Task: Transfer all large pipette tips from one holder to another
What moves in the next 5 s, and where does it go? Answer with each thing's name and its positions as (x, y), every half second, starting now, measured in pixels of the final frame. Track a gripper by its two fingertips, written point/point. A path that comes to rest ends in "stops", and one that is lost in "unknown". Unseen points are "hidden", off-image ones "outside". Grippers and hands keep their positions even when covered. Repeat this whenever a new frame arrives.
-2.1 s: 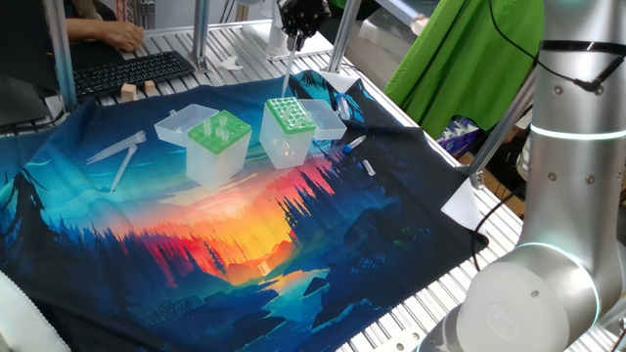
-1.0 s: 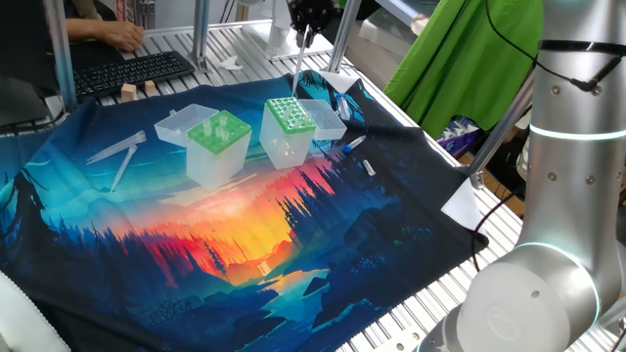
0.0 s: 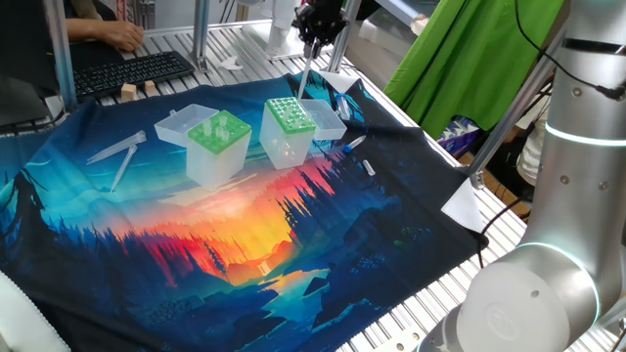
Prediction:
large clear pipette tip: (305, 74) (306, 75) (306, 77) (304, 80) (299, 86) (297, 90) (283, 131) stops
gripper: (308, 59)/(312, 59) (308, 61)/(312, 62) (309, 64)/(313, 64) (308, 67)/(312, 68) (302, 73)/(305, 73) (298, 75)/(302, 76) (296, 76)/(303, 76) (292, 77)/(299, 78) (277, 85)/(285, 86) (260, 96)/(268, 98) (254, 105)/(262, 107)

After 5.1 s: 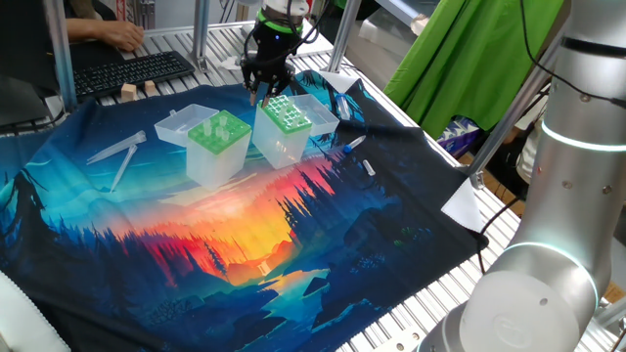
gripper: (254, 104)/(262, 106) (259, 105)/(259, 105) (258, 104)/(258, 104) (258, 105)/(258, 105) (242, 109)/(245, 110) (222, 114)/(230, 116) (219, 116)/(227, 118) (219, 116)/(227, 118) (218, 117)/(226, 120) stops

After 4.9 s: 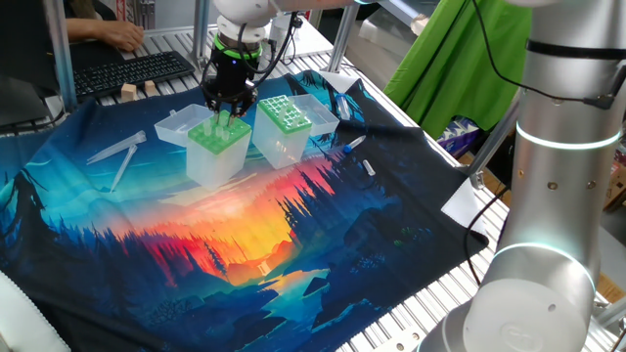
large clear pipette tip: (220, 141) (220, 141) (221, 139) (225, 129) (226, 116) (226, 100) (232, 94) (234, 88) (236, 78) (243, 75) (253, 73)
gripper: (218, 122)/(227, 124) (218, 122)/(226, 124) (221, 122)/(225, 123) (225, 114)/(229, 115) (224, 100)/(228, 101) (228, 85)/(232, 86) (233, 82)/(238, 83) (233, 72)/(238, 73) (237, 65)/(242, 66) (249, 56)/(254, 57) (260, 51)/(264, 52)

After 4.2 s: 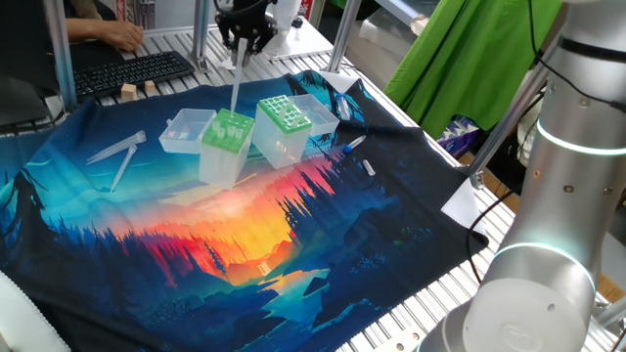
large clear pipette tip: (237, 76) (247, 74) (258, 72) (268, 69) (272, 70) stops
gripper: (238, 64)/(243, 65) (251, 54)/(256, 55) (262, 51)/(267, 52) (270, 53)/(274, 54) (277, 54)/(281, 54) stops

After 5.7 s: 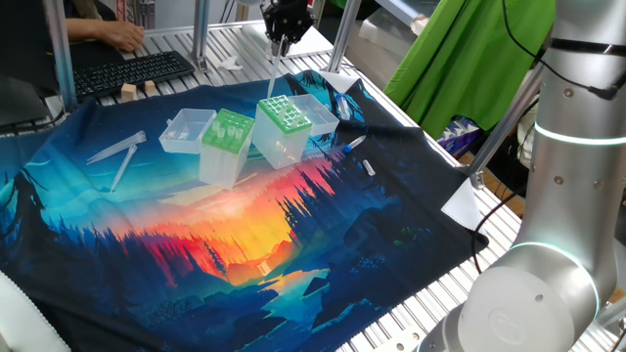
large clear pipette tip: (275, 69) (273, 69) (274, 69) (272, 77) (268, 97) (262, 124) stops
gripper: (276, 56)/(281, 56) (276, 55)/(280, 55) (275, 55)/(279, 55) (274, 60)/(278, 60) (273, 67)/(277, 68) (270, 67)/(277, 68) (261, 79)/(263, 79) (242, 99)/(243, 99) (225, 108)/(234, 110) (215, 113)/(224, 115) (209, 118)/(218, 119)

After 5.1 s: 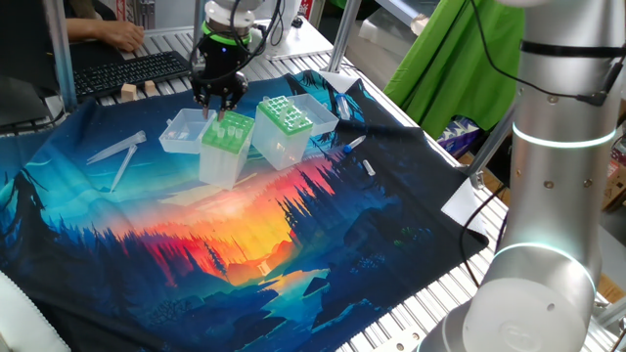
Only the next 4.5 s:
large clear pipette tip: (216, 142) (216, 142) (216, 142) (216, 142) (216, 142) (216, 142) (216, 142) (217, 138) (220, 130) (222, 116)
gripper: (207, 119)/(216, 120) (208, 119)/(217, 121) (210, 119)/(218, 120) (211, 122)/(220, 123) (211, 123)/(220, 124) (212, 125)/(220, 126) (212, 126)/(221, 127) (215, 126)/(219, 127) (219, 117)/(223, 118) (223, 100)/(228, 100)

